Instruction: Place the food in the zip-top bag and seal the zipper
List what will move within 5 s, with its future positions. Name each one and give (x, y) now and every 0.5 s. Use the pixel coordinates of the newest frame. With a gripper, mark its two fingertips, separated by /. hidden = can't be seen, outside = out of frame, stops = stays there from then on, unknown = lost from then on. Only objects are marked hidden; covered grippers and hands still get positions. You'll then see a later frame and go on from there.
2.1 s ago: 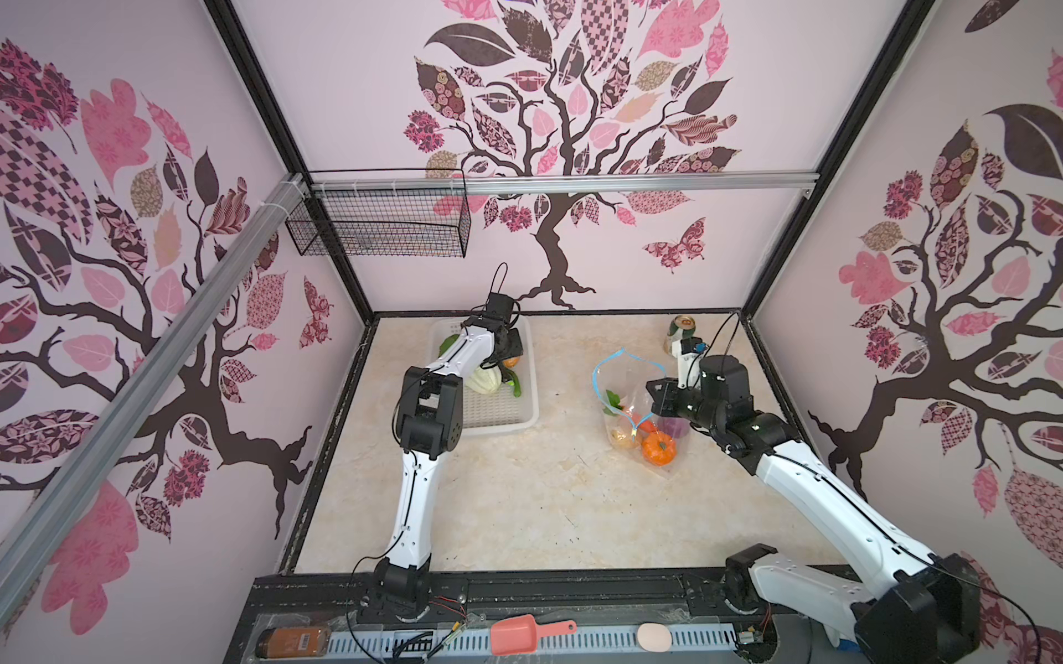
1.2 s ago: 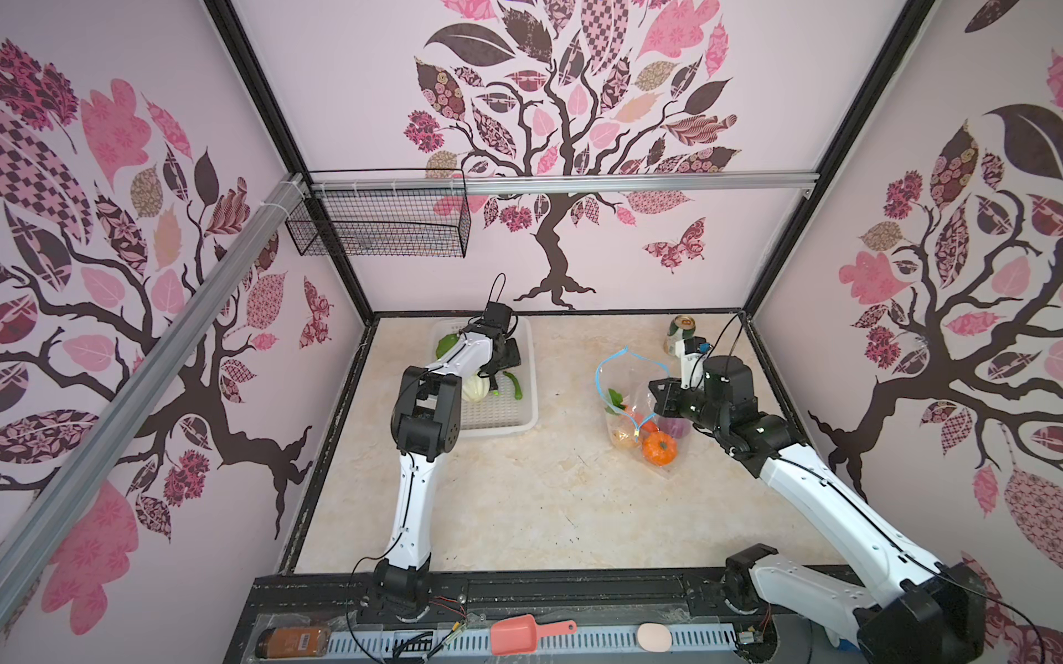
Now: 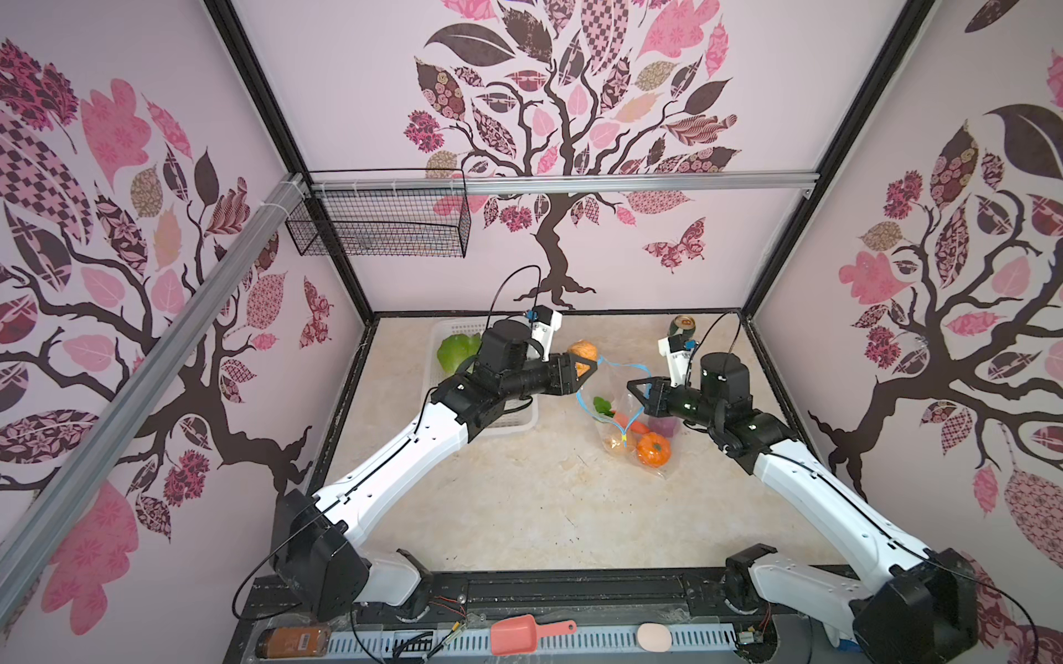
small orange fruit: (583, 357) (606, 388) (612, 393) (612, 402) (608, 413) (616, 408) stops
robot's left gripper: (577, 367)/(595, 367) (597, 397)/(615, 400) (599, 401)/(617, 402) (591, 407)/(622, 406) (575, 384)/(609, 384) (520, 368)/(551, 365) (500, 368)/(526, 365) (498, 378)/(519, 372) stops

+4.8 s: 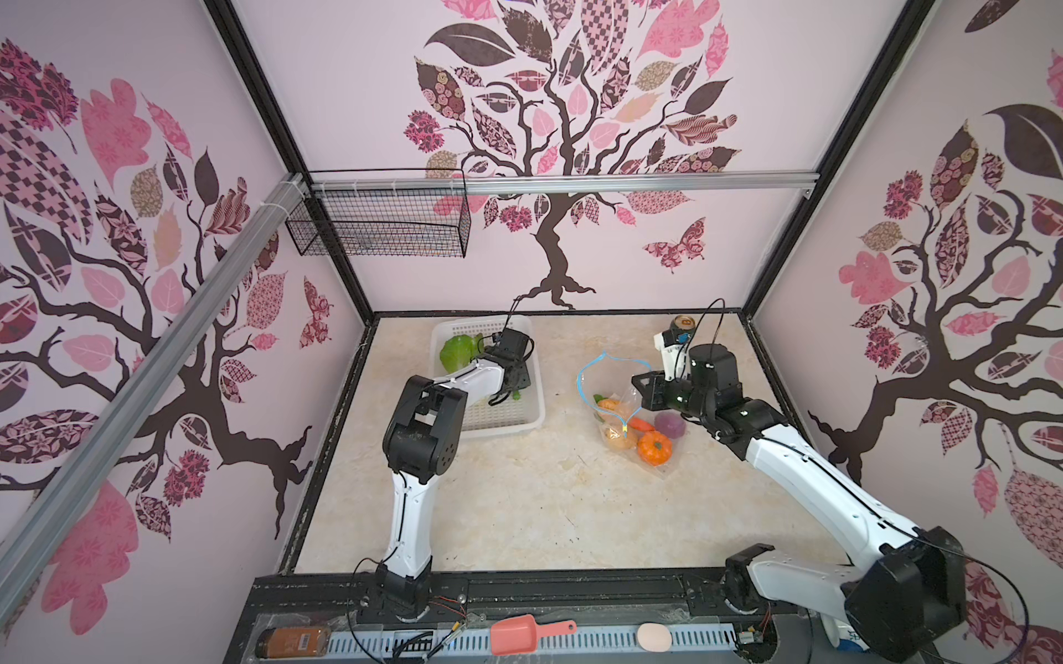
green chili pepper: (515, 380) (513, 380) (516, 350) (551, 341) (597, 360) (618, 390) (615, 387) hidden hidden hidden (605, 400)
robot's left gripper: (504, 381)/(517, 377) (508, 380)/(512, 379) (511, 346)/(515, 345) (550, 336)/(554, 336) (602, 346)/(605, 347) (623, 387)/(626, 388) (615, 384)/(619, 385) (614, 378)/(625, 379) (611, 374)/(625, 375) (566, 356)/(581, 355) (508, 336)/(528, 335)

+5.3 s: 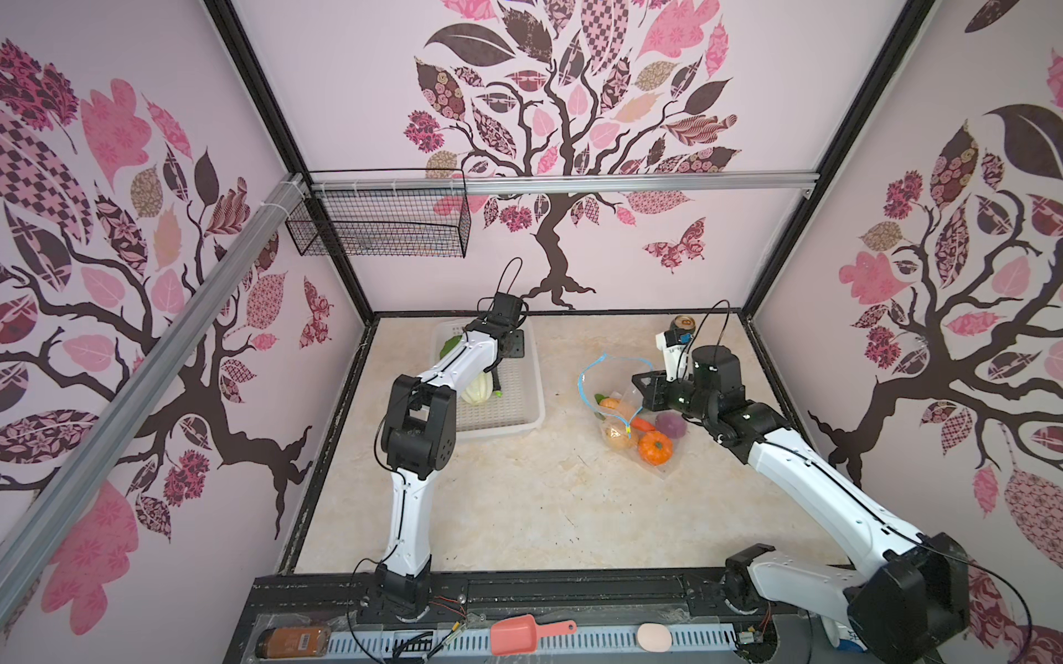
small orange fruit: (621, 407) (621, 407) (621, 407) (621, 407) (621, 407) (621, 407) (621, 407) (621, 407) (627, 410) (640, 415) (648, 418)
dark eggplant: (493, 369) (493, 369) (502, 369) (510, 357) (519, 346) (528, 334) (584, 365) (605, 367) (610, 382) (618, 396) (620, 393)
robot's left gripper: (491, 345)/(515, 344) (484, 352)/(509, 353) (489, 364)/(513, 364) (500, 365)/(511, 364) (502, 349)/(514, 347) (525, 327)/(537, 325) (585, 357)/(596, 358) (604, 349)/(616, 352) (612, 373)/(624, 376) (615, 388)/(627, 392) (604, 390)/(633, 395)

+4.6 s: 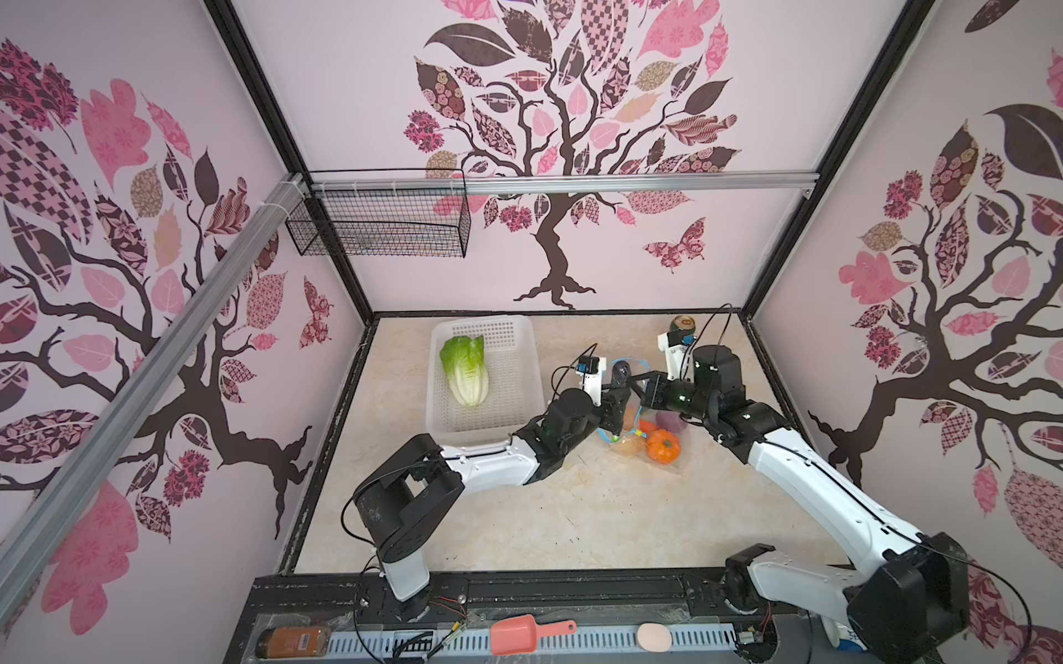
small orange fruit: (643, 417) (649, 418) (651, 418) (651, 418) (634, 402) (621, 389) (617, 388) (610, 388) (599, 382) (606, 379) (609, 381)
green chili pepper: hidden hidden (608, 407) (608, 407) (604, 396) (601, 388) (600, 386) (593, 380) (583, 374) (589, 373) (592, 374)
clear zip-top bag with blue zipper: (643, 413) (642, 413) (641, 413) (641, 413) (628, 405) (620, 398) (617, 396) (609, 395) (601, 392) (609, 389) (614, 389)
orange pumpkin-shaped vegetable: (663, 447) (663, 447) (663, 447) (663, 447) (640, 443) (626, 441) (624, 441) (613, 440) (599, 437) (606, 434) (614, 434)
purple onion: (673, 422) (674, 422) (674, 422) (674, 422) (652, 418) (638, 415) (635, 416) (626, 416) (614, 414) (621, 408) (627, 409)
yellow potato: (628, 440) (627, 439) (626, 438) (626, 438) (613, 430) (605, 425) (603, 425) (593, 421) (583, 417) (592, 416) (599, 418)
orange-red carrot: (640, 423) (638, 423) (638, 423) (638, 423) (624, 414) (615, 408) (610, 407) (600, 402) (589, 396) (596, 394) (601, 396)
robot's left gripper: (617, 387)/(630, 391) (600, 389)/(630, 394) (579, 386)/(599, 385) (600, 405)/(601, 405) (600, 372)/(601, 372) (587, 374)/(588, 374) (591, 373)/(592, 373) (584, 368)/(585, 368) (577, 356)/(578, 356) stops
robot's right gripper: (628, 381)/(628, 381) (629, 380)/(629, 380) (630, 379)/(631, 379) (630, 379)/(631, 379) (635, 372)/(635, 372) (653, 368)/(654, 368) (639, 372)/(639, 372) (642, 362)/(643, 362) (635, 360)/(647, 360) (645, 350)/(645, 350) (649, 362)/(650, 362)

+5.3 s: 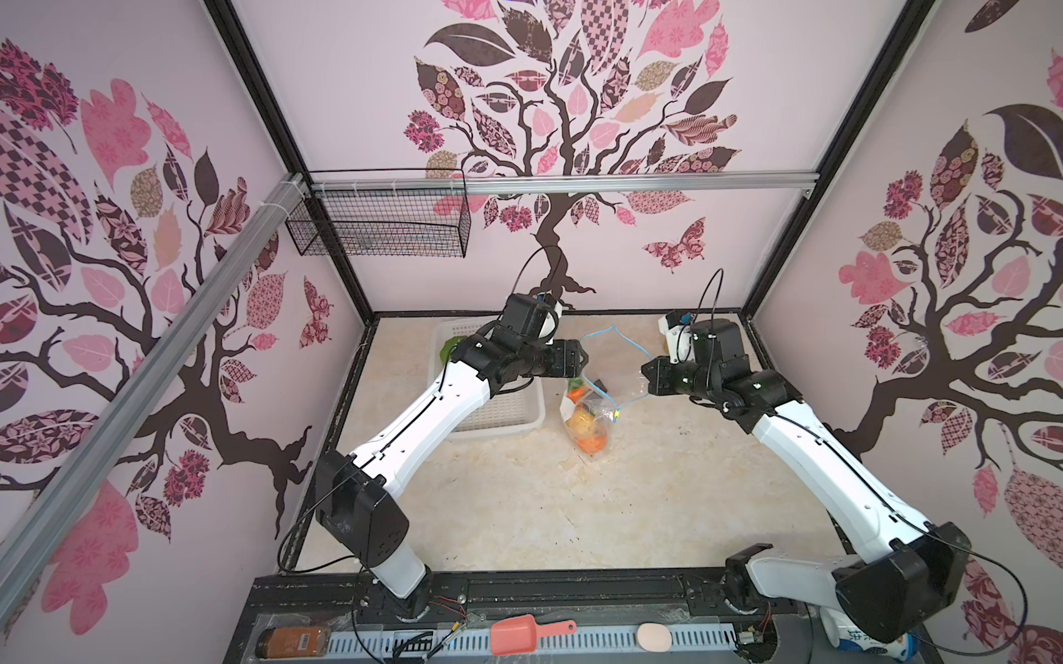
green chili pepper: (576, 383) (578, 362) (580, 362) (580, 362) (580, 362) (580, 362) (577, 361) (574, 360) hidden hidden hidden
green napa cabbage: (465, 369) (465, 369) (465, 369) (465, 369) (465, 369) (464, 359) (480, 330) (508, 292) (548, 300) (590, 315) (605, 326)
yellow potato: (581, 423) (571, 410) stops
robot's left gripper: (555, 358)/(586, 359) (463, 329)/(504, 322) (444, 364)/(483, 357) (445, 369)/(481, 366) (451, 372)/(483, 370) (455, 363)/(473, 362) (451, 331)/(471, 326) (490, 291)/(510, 287) (554, 290)/(571, 293) (592, 316)/(611, 324) (579, 323)/(599, 329)
robot's right gripper: (642, 369)/(642, 369) (631, 350)/(631, 350) (631, 352)/(632, 352) (630, 353)/(631, 353) (631, 353)/(631, 353) (631, 354)/(631, 354) (630, 355)/(630, 355) (617, 354)/(618, 354) stops

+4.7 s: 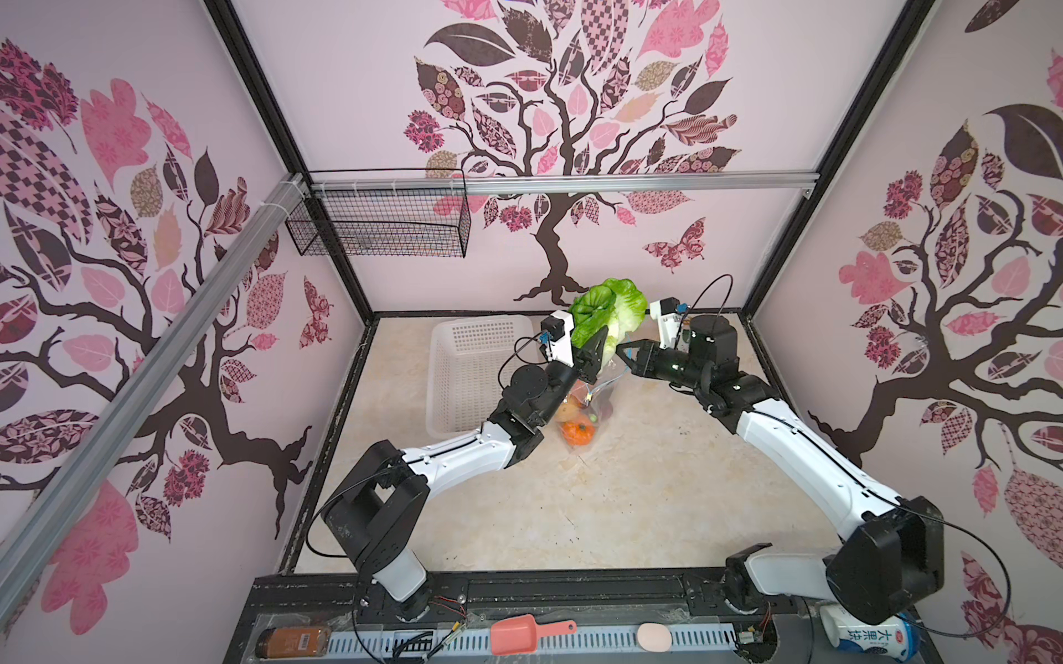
small orange fruit: (578, 390) hidden hidden hidden hidden (626, 383) hidden hidden hidden hidden hidden
dark eggplant: (593, 400) (595, 402) (597, 403) (600, 405) (615, 402) (630, 398) (635, 417) (641, 436) stops
green napa cabbage: (606, 320) (604, 330) (602, 340) (600, 350) (601, 342) (603, 334) (612, 356) (621, 379) (624, 393) stops
clear zip-top bag with blue zipper: (583, 388) (586, 391) (589, 393) (591, 395) (605, 395) (618, 395) (626, 414) (634, 432) (637, 441) stops
orange pumpkin-shaped vegetable: (578, 430) (581, 430) (585, 431) (588, 432) (600, 432) (613, 432) (628, 445) (643, 459) (649, 466) stops
purple onion: (598, 407) (600, 408) (602, 409) (605, 410) (621, 412) (638, 413) (651, 423) (664, 433) stops
yellow potato: (566, 410) (569, 411) (571, 411) (573, 412) (585, 410) (596, 408) (604, 427) (611, 446) (615, 455) stops
orange-red carrot: (575, 397) hidden hidden hidden hidden (616, 393) (622, 415) (627, 436) (630, 447) stops
robot's left gripper: (586, 321)/(605, 327) (576, 331)/(596, 338) (573, 341)/(611, 355) (576, 349)/(606, 361) (584, 348)/(595, 352) (586, 341)/(596, 344) (595, 359)/(606, 362) (603, 383)/(627, 391) (599, 390)/(634, 399) (574, 392)/(597, 393) (573, 417)/(588, 415)
robot's right gripper: (616, 348)/(616, 348) (619, 347)/(619, 347) (621, 346)/(621, 346) (622, 348)/(622, 348) (622, 348)/(622, 348) (620, 338)/(621, 338) (625, 350)/(625, 350) (638, 379)/(638, 380) (647, 405)/(647, 405) stops

